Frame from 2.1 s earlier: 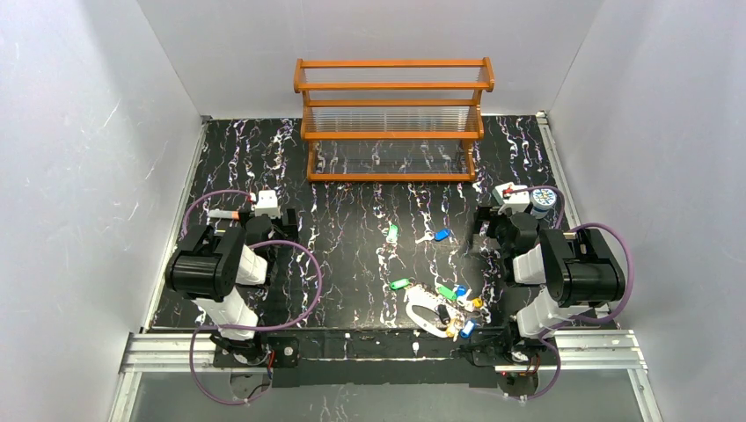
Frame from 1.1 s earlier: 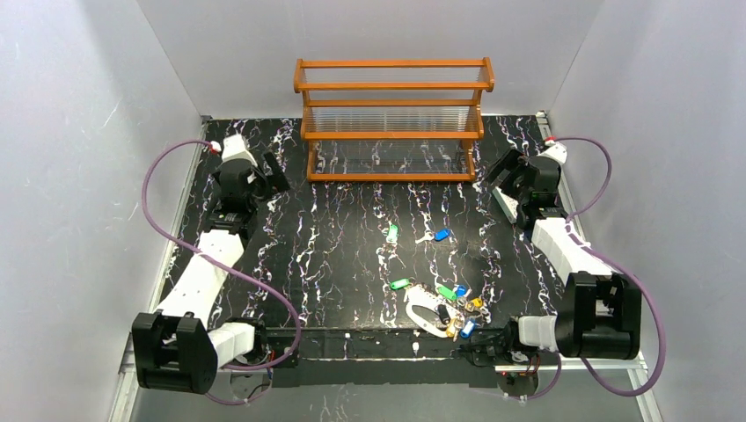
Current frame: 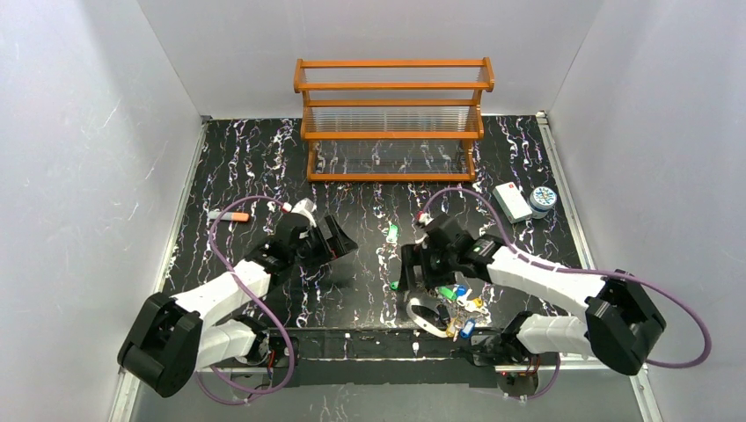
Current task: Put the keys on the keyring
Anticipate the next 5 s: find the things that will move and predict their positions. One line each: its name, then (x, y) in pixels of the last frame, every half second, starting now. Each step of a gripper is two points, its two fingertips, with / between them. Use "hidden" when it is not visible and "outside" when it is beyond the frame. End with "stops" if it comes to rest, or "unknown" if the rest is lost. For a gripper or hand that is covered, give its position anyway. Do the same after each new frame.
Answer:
large keyring with colored tagged keys: (437, 310) (420, 311) (407, 312) (406, 312) (402, 310) (392, 301) (383, 292) stops
robot's left gripper: (331, 255)/(356, 244) (320, 258)/(347, 245) (295, 247)/(324, 234) (319, 263)/(338, 255) (349, 286)/(364, 283) (346, 296)/(362, 295) (331, 289)/(350, 287) (329, 292)/(354, 288) (348, 278)/(373, 273) (335, 279)/(356, 269) (329, 294)/(347, 280)
robot's right gripper: (399, 289)/(425, 286) (389, 314)/(416, 306) (341, 318)/(361, 305) (373, 300)/(394, 294) (408, 324)/(432, 321) (407, 329)/(428, 328) (372, 287)/(391, 283) (381, 271)/(401, 270) (378, 254)/(399, 256) (372, 250)/(394, 251) (375, 251)/(397, 250)

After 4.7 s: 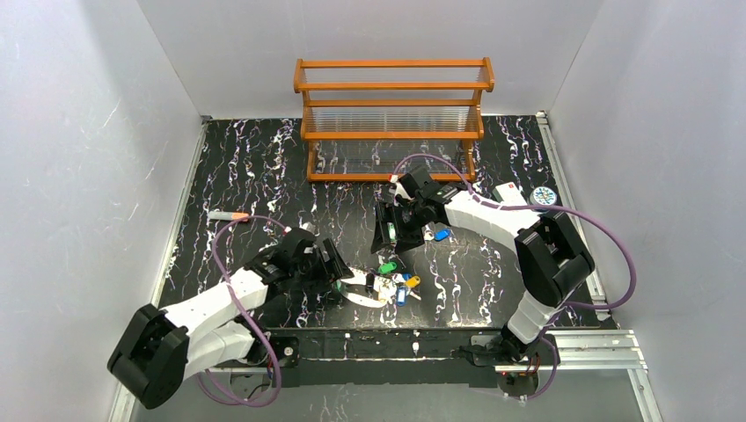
robot's left gripper: (332, 286)/(352, 274) (334, 292)/(348, 279) (348, 270)/(363, 261) (336, 272)/(353, 265) (348, 277)/(359, 269) (340, 255)/(354, 248) (337, 258)/(350, 252) (351, 268)/(361, 260) (353, 265)/(362, 257) (347, 260)/(358, 254) (347, 264)/(358, 259)
robot's right gripper: (372, 250)/(395, 251) (379, 258)/(398, 256) (389, 292)/(397, 292) (389, 279)/(399, 278) (382, 296)/(387, 296) (373, 275)/(382, 274) (389, 260)/(402, 260) (382, 285)/(393, 284) (372, 284)/(382, 284) (373, 275)/(376, 274) (374, 267)/(379, 266)

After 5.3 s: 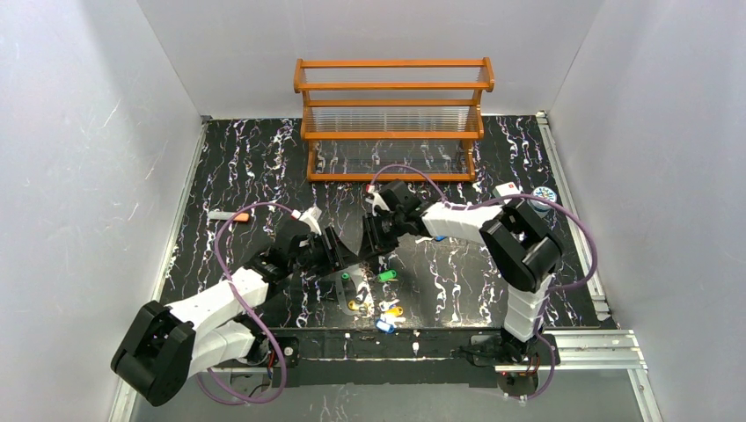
robot's right gripper: (359, 258)/(364, 258) (361, 252)/(367, 251) (367, 268)/(379, 266) (366, 288)/(371, 287) (368, 289)/(375, 286) (362, 277)/(369, 275) (355, 264)/(363, 262) (372, 264)/(379, 263) (367, 270)/(371, 269) stops

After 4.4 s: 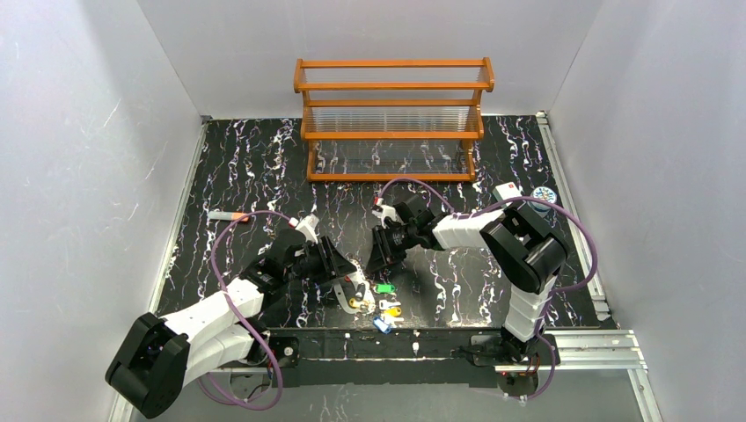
robot's left gripper: (347, 271)/(355, 267) (346, 272)/(354, 269) (345, 273)/(354, 269) (345, 273)/(354, 269) (345, 274)/(354, 270) (345, 276)/(354, 272) (355, 270)/(361, 266) (356, 276)/(365, 269) (361, 271)/(369, 266) (368, 264)/(374, 259) (362, 253)/(369, 249)
robot's right gripper: (366, 270)/(370, 270) (366, 271)/(367, 271) (364, 274)/(367, 273) (359, 271)/(363, 270) (362, 270)/(369, 268) (363, 266)/(371, 262) (365, 267)/(374, 263) (367, 266)/(376, 262) (372, 264)/(382, 261) (377, 261)/(387, 257) (372, 267)/(380, 264)

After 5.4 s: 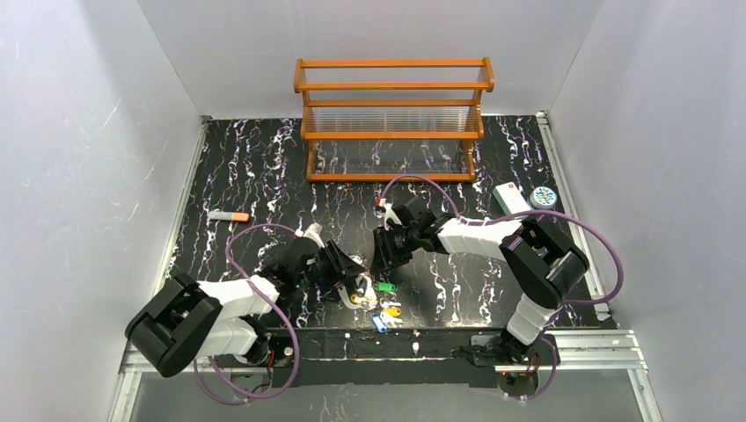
robot's left gripper: (358, 273)/(364, 268) (363, 274)/(369, 269) (367, 269)/(373, 264) (370, 264)/(376, 259) (365, 257)/(372, 254) (350, 249)/(362, 250) (354, 244)/(371, 257) (359, 246)/(373, 258) (363, 260)/(370, 275) (368, 264)/(371, 275) (373, 269)/(374, 274)
robot's right gripper: (371, 270)/(379, 269) (374, 269)/(382, 267) (374, 268)/(382, 267) (376, 263)/(385, 261) (373, 264)/(380, 263) (374, 263)/(380, 264) (383, 254)/(389, 256) (386, 253)/(392, 255) (388, 254)/(394, 256) stops

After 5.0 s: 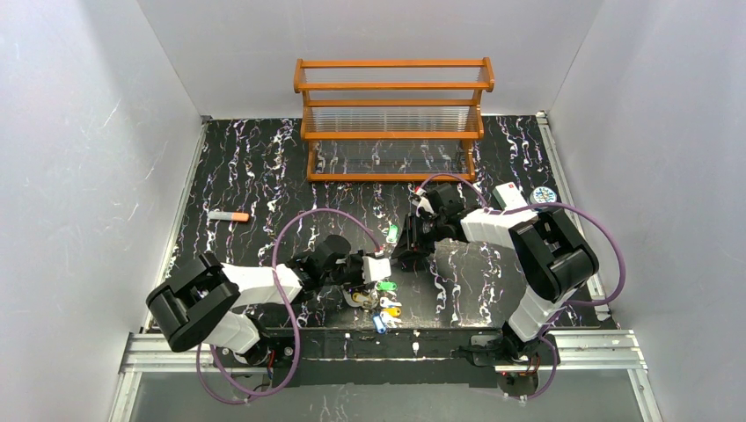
robot's right gripper: (392, 256)/(398, 258) (392, 255)/(398, 257) (392, 255)/(398, 258) (392, 256)/(398, 258) (392, 256)/(398, 258) (392, 256)/(398, 258) (392, 256)/(398, 258) (392, 256)/(398, 258) (392, 256)/(398, 258) (389, 242)/(396, 243) (393, 253)/(397, 247)

